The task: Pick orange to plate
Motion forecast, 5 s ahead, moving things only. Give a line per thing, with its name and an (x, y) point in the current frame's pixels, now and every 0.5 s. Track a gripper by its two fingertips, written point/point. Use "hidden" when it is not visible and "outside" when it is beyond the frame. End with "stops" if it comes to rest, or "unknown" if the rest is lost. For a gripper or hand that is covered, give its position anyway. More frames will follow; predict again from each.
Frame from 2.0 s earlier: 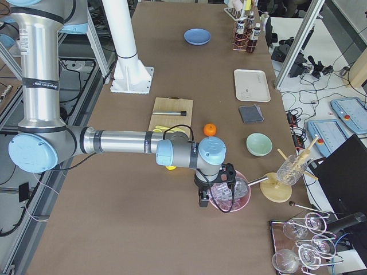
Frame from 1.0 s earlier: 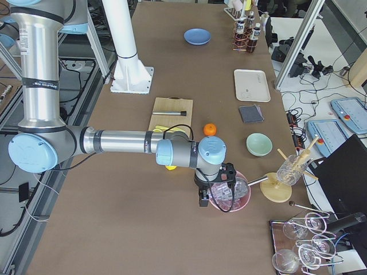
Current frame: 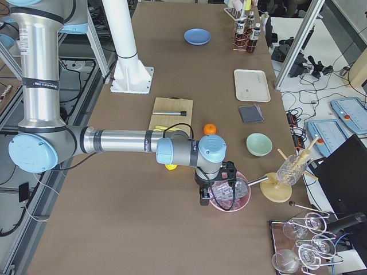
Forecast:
blue plate: (197, 37) (197, 37) (197, 37) (197, 37) (197, 37) (197, 37) (197, 37) (197, 37) (199, 39) (208, 45) (207, 66)
robot's left gripper: outside outside outside (209, 7)/(206, 11) (204, 19)/(202, 22) (201, 24)/(200, 27) (200, 29)/(199, 31) (199, 32)/(198, 33) (199, 33)/(199, 33) (208, 40)/(208, 40) (208, 63)/(208, 63)
robot's right gripper: (201, 181)/(203, 201) (202, 179)/(203, 200) (207, 167)/(211, 186) (210, 157)/(215, 176) (208, 158)/(213, 176) stops

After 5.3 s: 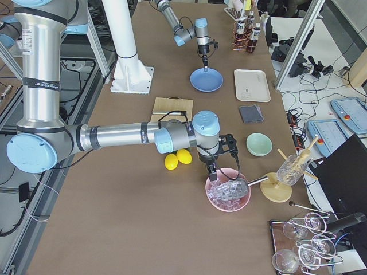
orange: hidden hidden (210, 130) (210, 130) (210, 130) (210, 130) (210, 130) (210, 127) (210, 117) (209, 94) (208, 82)
robot's left gripper: (205, 71)/(205, 71) (206, 70)/(207, 71) (211, 45)/(210, 47) (210, 18)/(208, 21) (210, 4)/(207, 7) stops
robot's right gripper: (207, 159)/(212, 178) (209, 157)/(213, 175) (216, 138)/(218, 155) (217, 120)/(218, 133) (215, 118)/(216, 130) (214, 123)/(215, 135) (213, 125)/(214, 137) (211, 125)/(211, 135) (211, 115)/(211, 125) (212, 88)/(209, 96) (207, 80)/(204, 87)

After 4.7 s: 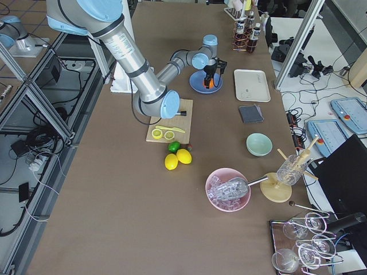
robot's left gripper: (210, 3)/(207, 6) (210, 3)/(207, 6) (210, 3)/(207, 6) (209, 3)/(206, 6) (208, 3)/(206, 6) outside/(206, 3) outside outside outside stops
robot's right gripper: (210, 81)/(207, 89) (205, 80)/(202, 86) (204, 79)/(201, 86) (212, 76)/(209, 85) (224, 93)/(224, 103) (222, 119)/(226, 132) (211, 146)/(215, 163) (201, 171)/(200, 190) (198, 181)/(195, 202) stops

